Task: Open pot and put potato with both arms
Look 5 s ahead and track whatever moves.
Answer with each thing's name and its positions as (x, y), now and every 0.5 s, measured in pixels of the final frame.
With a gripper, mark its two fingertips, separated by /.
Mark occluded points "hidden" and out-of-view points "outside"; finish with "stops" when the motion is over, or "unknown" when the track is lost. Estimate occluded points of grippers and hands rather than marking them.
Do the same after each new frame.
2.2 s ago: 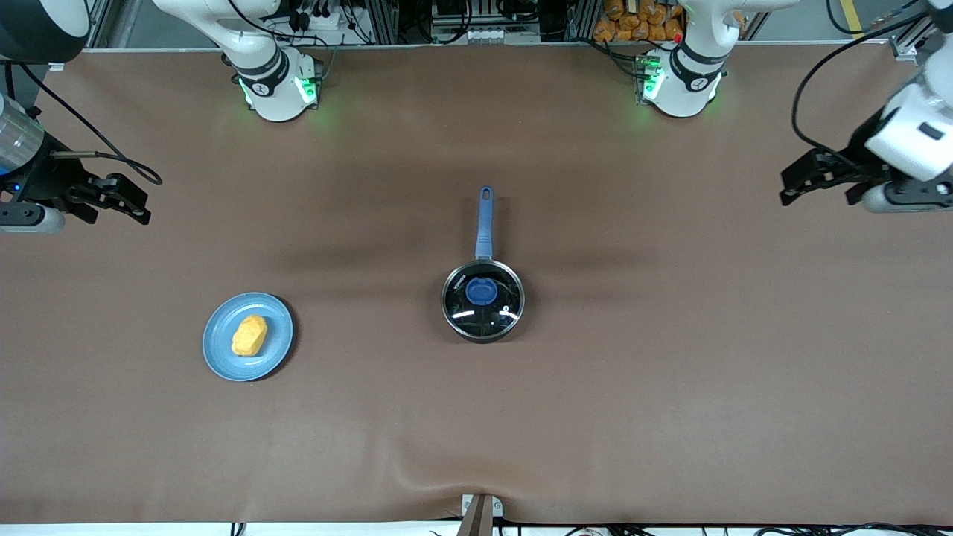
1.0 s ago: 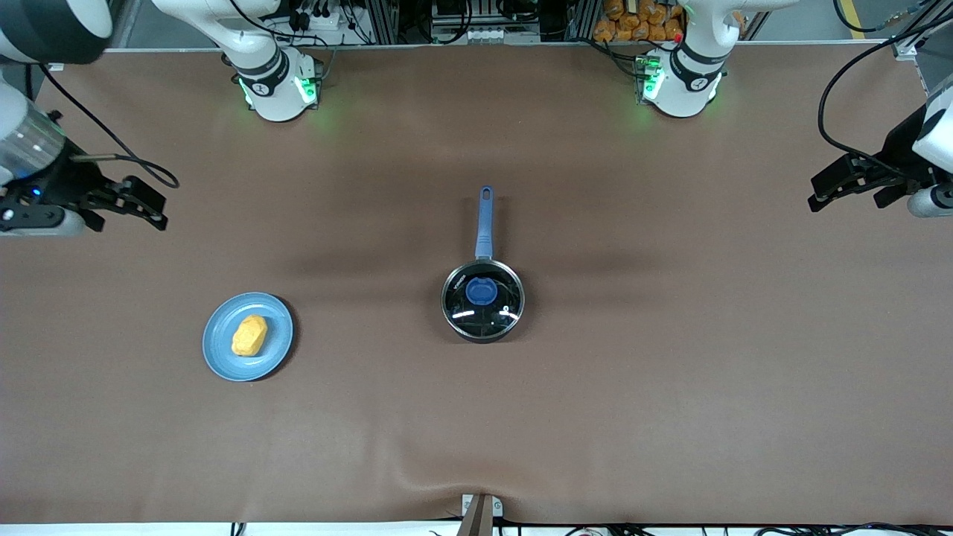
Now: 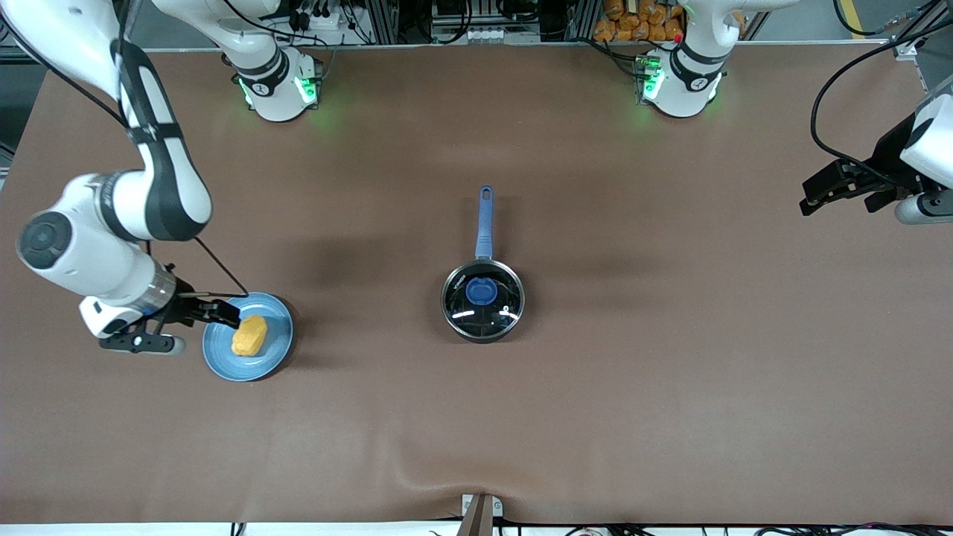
glass lid with blue knob: (482, 301) (482, 301) (482, 301) (482, 301) (482, 301) (482, 301) (482, 301) (482, 301) (484, 301) (487, 301) (505, 304)
robot's left gripper: (805, 211)/(865, 207) (804, 211)/(863, 208) (800, 215)/(858, 211) (798, 215)/(857, 212) (753, 211)/(808, 209) (572, 229)/(623, 223) (484, 274)/(529, 266) (463, 282)/(505, 274) (462, 290)/(503, 282) (468, 294)/(494, 288) (468, 302)/(494, 295)
robot's right gripper: (194, 322)/(236, 324) (224, 327)/(260, 332) (234, 331)/(268, 337) (243, 337)/(264, 341) (249, 341)/(270, 344) (249, 338)/(272, 341) (243, 326)/(267, 328) (240, 317)/(265, 318) stops

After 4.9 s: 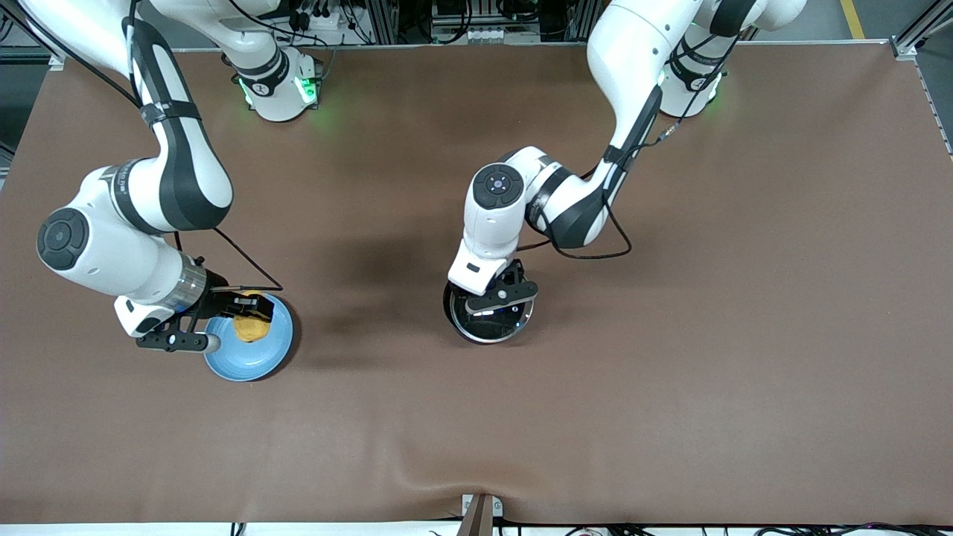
yellow potato: (252, 320) (250, 319) (253, 318) (275, 313) (360, 302) (443, 308) (478, 315) (487, 307) stops
glass lid with blue knob: (491, 302) (544, 309) (630, 291) (671, 296) (683, 309) (671, 312) (663, 316) stops
robot's left gripper: (469, 299)/(495, 292) (511, 305)/(540, 296) (613, 285)/(641, 280) (652, 289)/(678, 286) (664, 305)/(689, 303) (657, 306)/(681, 304) (654, 309)/(692, 306) (695, 289)/(742, 285) (756, 218)/(815, 214) (787, 209)/(849, 204) (812, 214)/(872, 206)
robot's right gripper: (245, 316)/(270, 317) (244, 315)/(269, 316) (245, 315)/(270, 315) (263, 311)/(289, 311) (357, 289)/(384, 289) (438, 308)/(464, 305) (465, 315)/(490, 311) (474, 304)/(498, 300) (477, 301)/(500, 297) (472, 306)/(501, 301) (459, 309)/(492, 305)

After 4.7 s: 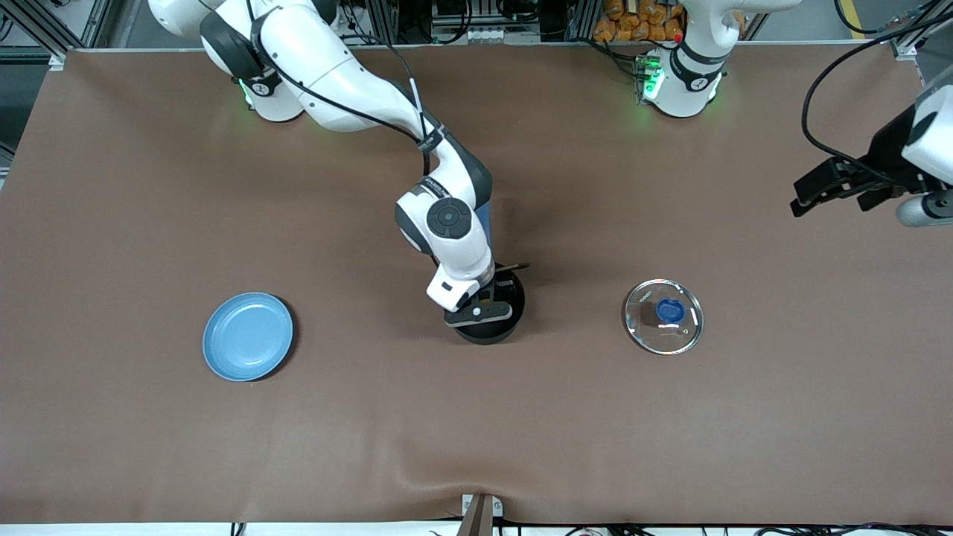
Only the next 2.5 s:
robot's left gripper: (797, 212)/(859, 205) (811, 214)/(872, 206) (811, 214)/(872, 206) (810, 215)/(871, 206) (822, 217)/(882, 207) (836, 201)/(899, 193)
robot's right gripper: (471, 310)/(503, 305) (445, 304)/(480, 301) (340, 296)/(386, 297) (205, 301)/(258, 307) (148, 267)/(202, 275) (121, 242)/(177, 248)

